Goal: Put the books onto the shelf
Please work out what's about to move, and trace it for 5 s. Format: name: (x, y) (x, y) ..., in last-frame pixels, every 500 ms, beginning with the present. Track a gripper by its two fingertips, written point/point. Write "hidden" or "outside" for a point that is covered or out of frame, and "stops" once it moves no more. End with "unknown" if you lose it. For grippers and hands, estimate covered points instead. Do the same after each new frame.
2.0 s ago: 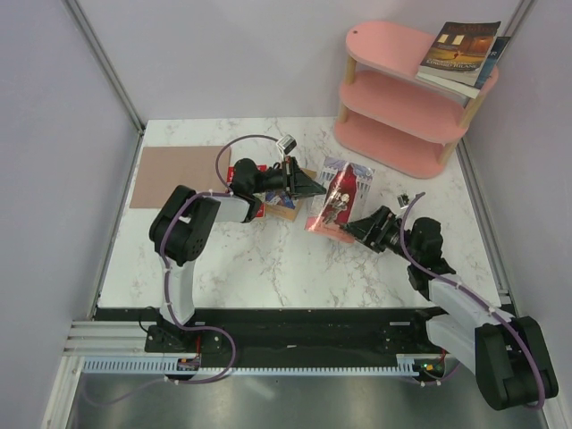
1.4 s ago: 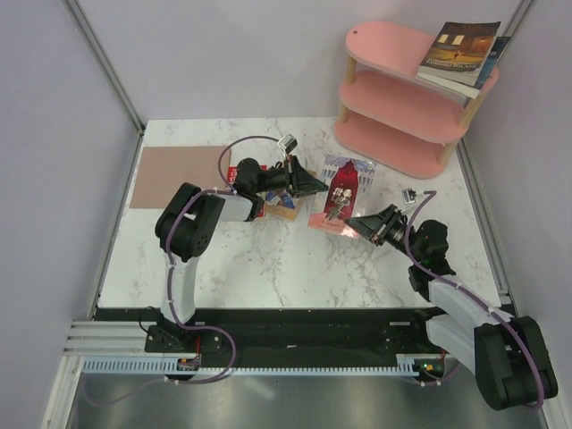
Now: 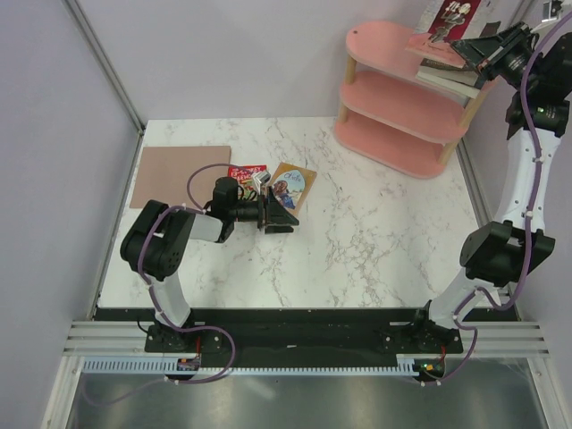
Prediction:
grey and pink book with red castle: (450, 20) (458, 33) (466, 47) (468, 50) stops
robot's left gripper: (293, 229)/(298, 222) (292, 232)/(297, 225) (291, 233)/(297, 227) (290, 234)/(297, 227) (290, 236)/(297, 228) (290, 236)/(297, 229) (287, 225)/(297, 219) (250, 176)/(270, 165) (233, 198)/(256, 187) (220, 207)/(244, 196) (222, 209)/(245, 198)
robot's right gripper: (455, 44)/(455, 44) (471, 55)/(471, 55) (469, 61)/(469, 65) (478, 47)/(477, 69) (488, 62)/(487, 86) (488, 75)/(488, 100) (442, 117)/(452, 135) (339, 220)/(352, 228) (298, 201)/(307, 208) (268, 186)/(278, 191) (256, 200)/(261, 202)

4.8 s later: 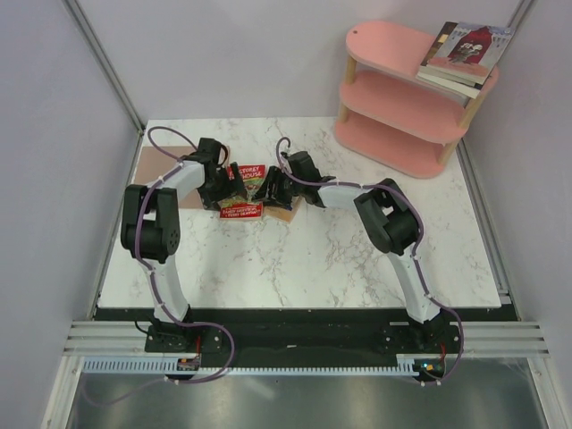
red Treehouse book: (244, 192) (250, 192) (257, 192) (262, 192) (275, 188) (284, 179) (288, 167) (298, 165) (313, 167) (342, 159) (375, 150)
robot's left gripper: (222, 209)/(246, 198) (221, 209)/(244, 198) (235, 203)/(257, 192) (239, 205)/(259, 194) (256, 194)/(256, 193) (268, 184)/(268, 184) (271, 173)/(271, 172) (271, 173)/(271, 172) (268, 187)/(272, 180) (264, 188)/(269, 183) (264, 192)/(269, 187)
robot's right gripper: (254, 200)/(264, 204) (259, 200)/(259, 200) (275, 199)/(275, 199) (277, 192)/(277, 192) (286, 190)/(287, 194) (291, 194)/(293, 208) (292, 193)/(293, 208) (287, 198)/(286, 200) (298, 195)/(299, 197) (338, 184)/(340, 186) (367, 175)/(369, 176)

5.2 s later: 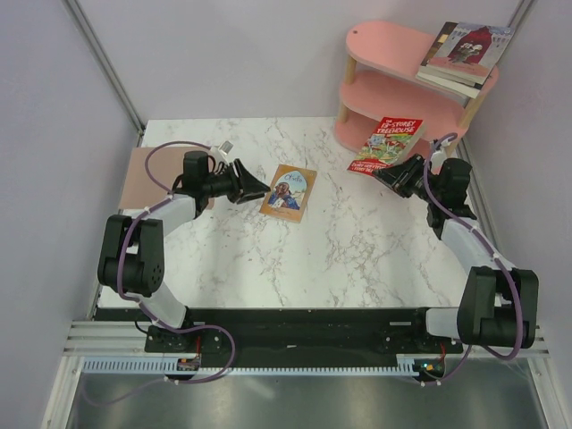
red Treehouse book: (387, 147) (388, 140) (390, 136) (394, 133) (399, 132) (405, 129) (416, 116) (421, 119) stops
robot's left gripper: (264, 194)/(269, 188) (264, 197)/(269, 192) (264, 200)/(269, 194) (263, 203)/(269, 198) (263, 206)/(269, 201) (263, 206)/(269, 201) (263, 206)/(269, 201) (264, 209)/(269, 204) (265, 211)/(271, 206) (265, 212)/(271, 207) (259, 198)/(267, 192)
robot's right gripper: (375, 172)/(376, 174) (379, 160)/(380, 162) (383, 153)/(384, 155) (388, 147)/(389, 149) (393, 144)/(393, 145) (396, 152)/(396, 154) (410, 133)/(408, 137) (420, 132)/(415, 146) (415, 143)/(415, 161) (390, 167)/(392, 171) (320, 201)/(329, 214)

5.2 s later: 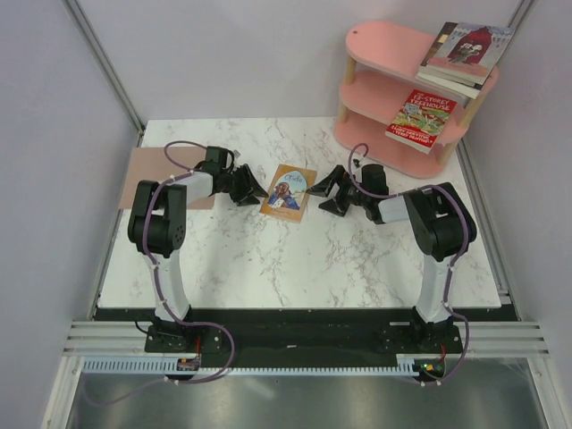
tan Othello book: (289, 193) (287, 187) (288, 192) (290, 194) (300, 190) (309, 190) (311, 191) (370, 142) (396, 135) (406, 129) (416, 123)
robot's left gripper: (259, 202)/(268, 196) (265, 200)/(273, 195) (264, 198)/(278, 190) (278, 192)/(278, 192) (288, 181)/(288, 181) (297, 182)/(297, 182) (291, 188)/(297, 183) (283, 200)/(291, 195) (281, 201)/(290, 197) (275, 204)/(287, 200) (272, 208)/(286, 204)
robot's right gripper: (308, 192)/(320, 206) (295, 197)/(295, 197) (296, 202)/(296, 202) (298, 202)/(299, 203) (314, 210)/(322, 224) (308, 210)/(310, 215) (312, 208)/(312, 208) (369, 158)/(369, 158) (396, 150)/(396, 151) (412, 142)/(412, 143) (415, 132)/(415, 136)

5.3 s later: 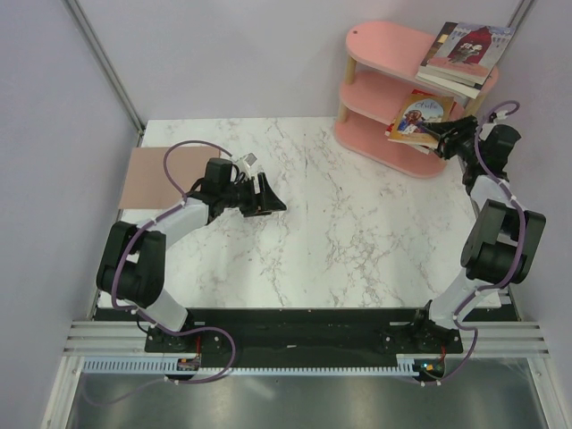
tan Othello book: (422, 120) (423, 122) (430, 131) (431, 128) (431, 125) (430, 121) (425, 117) (427, 116) (430, 124) stops
robot's left gripper: (271, 211)/(285, 207) (271, 215)/(285, 210) (271, 215)/(285, 211) (271, 216)/(285, 211) (272, 216)/(286, 212) (273, 217)/(287, 213) (273, 218)/(287, 214) (273, 220)/(287, 216) stops
robot's right gripper: (423, 125)/(423, 134) (425, 121)/(426, 136) (430, 130)/(434, 147) (430, 149)/(430, 150) (432, 142)/(432, 142) (433, 131)/(433, 131) (427, 118)/(427, 124) (429, 111)/(431, 130) (427, 121)/(435, 141) (423, 135)/(434, 155) (430, 143)/(442, 164)

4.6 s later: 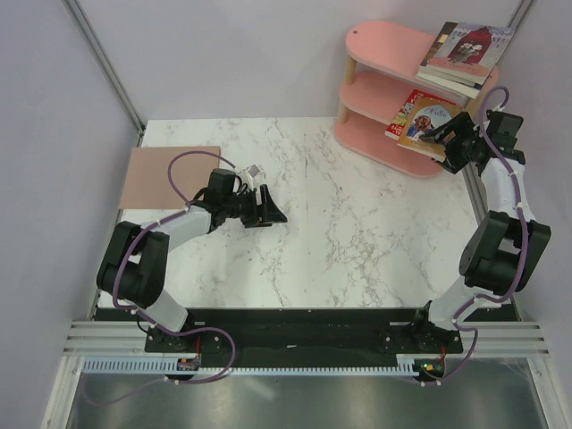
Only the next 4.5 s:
tan Othello book: (430, 128) (430, 128) (430, 127) (429, 124) (428, 121) (427, 119) stops
robot's right gripper: (423, 137)/(434, 157) (438, 142)/(450, 163) (443, 160)/(445, 163) (443, 158)/(444, 160) (440, 151)/(441, 154) (435, 148)/(436, 151) (433, 146)/(435, 148) (449, 144)/(451, 147) (446, 151)/(447, 153) (437, 141)/(439, 144)

